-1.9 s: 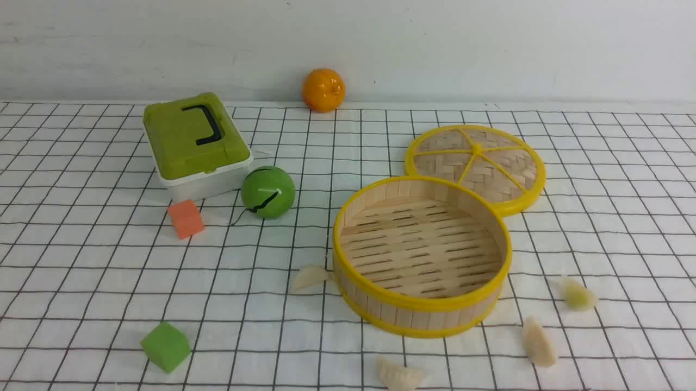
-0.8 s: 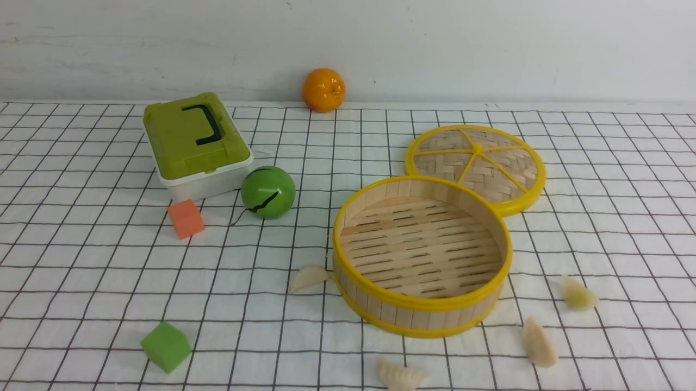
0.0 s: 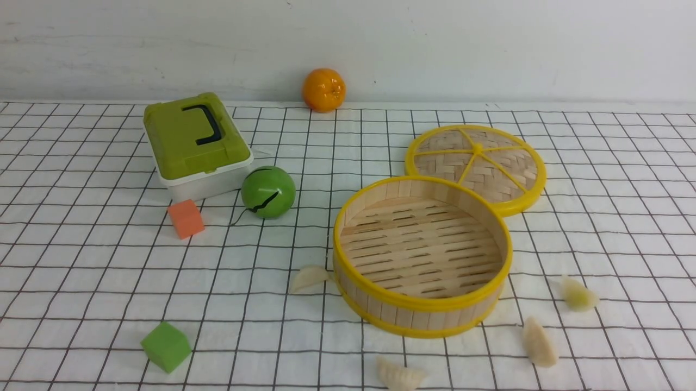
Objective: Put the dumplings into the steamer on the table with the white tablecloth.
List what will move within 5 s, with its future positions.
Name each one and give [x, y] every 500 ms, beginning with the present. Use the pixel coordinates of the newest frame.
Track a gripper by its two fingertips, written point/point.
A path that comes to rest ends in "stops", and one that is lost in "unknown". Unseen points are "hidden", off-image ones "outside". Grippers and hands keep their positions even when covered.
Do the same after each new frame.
white dumpling: [310, 279] [310, 279] [310, 279] [310, 279] [310, 279] [310, 279] [310, 279] [304, 280] [377, 238] [436, 224] [434, 226]
robot's left gripper: outside outside/[19, 387] [27, 378]/[9, 357] outside [147, 296]/[149, 297] [232, 268]/[270, 285] [287, 256]/[315, 278] [307, 271]/[323, 287] [410, 185]/[432, 192] [439, 217]/[459, 219] [421, 167]/[462, 177]
robot's right gripper: outside outside outside outside [595, 338]/[595, 338] [599, 358]/[600, 357] [630, 384]/[631, 383] outside [637, 390]/[640, 387] outside outside

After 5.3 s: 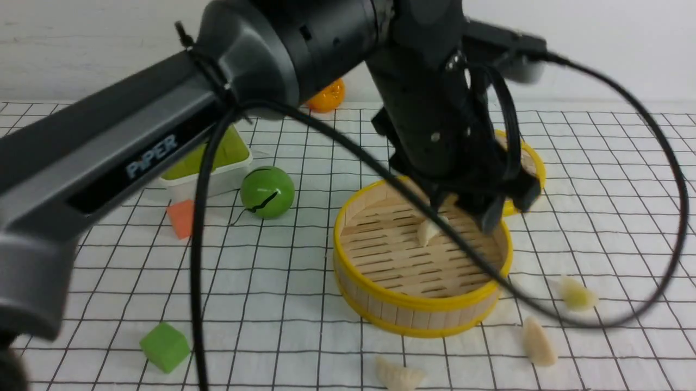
white dumpling: [400, 375] hidden hidden [386, 356] [391, 282] [392, 228] [386, 230] stops
white dumpling: [539, 342] [539, 342] [539, 342] [539, 342] [539, 342] [539, 342] [539, 342] [540, 349] [541, 359] [475, 288] [428, 261]
robot's left gripper: [450, 191]/[493, 214] [386, 383]/outside [418, 366]/outside [426, 283]/[441, 302] [396, 216]/[414, 217] [350, 168]/[389, 179] [252, 228]/[252, 228] outside outside outside outside
robot's right gripper: outside outside outside outside outside [648, 377]/[658, 370] [556, 330]/[589, 322] [517, 352]/[557, 339] [508, 332]/[527, 322] [415, 270]/[434, 267] [427, 255]/[469, 244]

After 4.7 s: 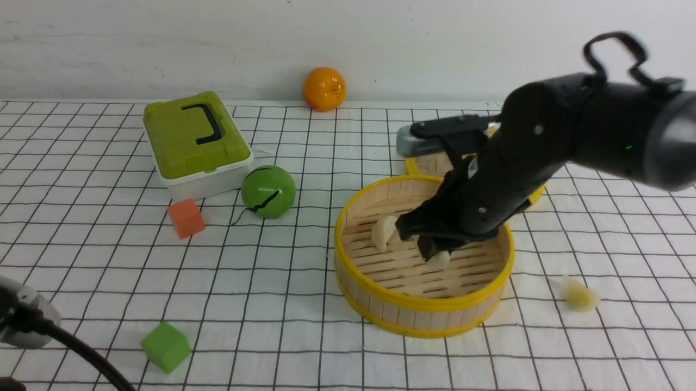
white dumpling: [436, 253] [422, 266] [415, 266] stops
pale green dumpling: [579, 294] [579, 294] [579, 294] [580, 296] [520, 280] [461, 263] [458, 262] stops
robot's right gripper: [406, 276]/[432, 271] [487, 228]/[535, 218] [557, 284]/[602, 276] [561, 301]/[581, 297] [472, 204]/[492, 198] [446, 268]/[469, 262] [465, 218]/[497, 209] [639, 202]/[639, 202] outside outside outside

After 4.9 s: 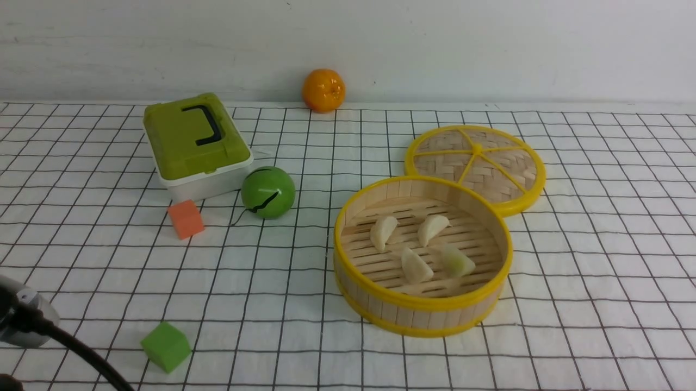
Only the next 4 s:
robot's left gripper: outside outside outside outside [98, 357]/[98, 357] outside stops

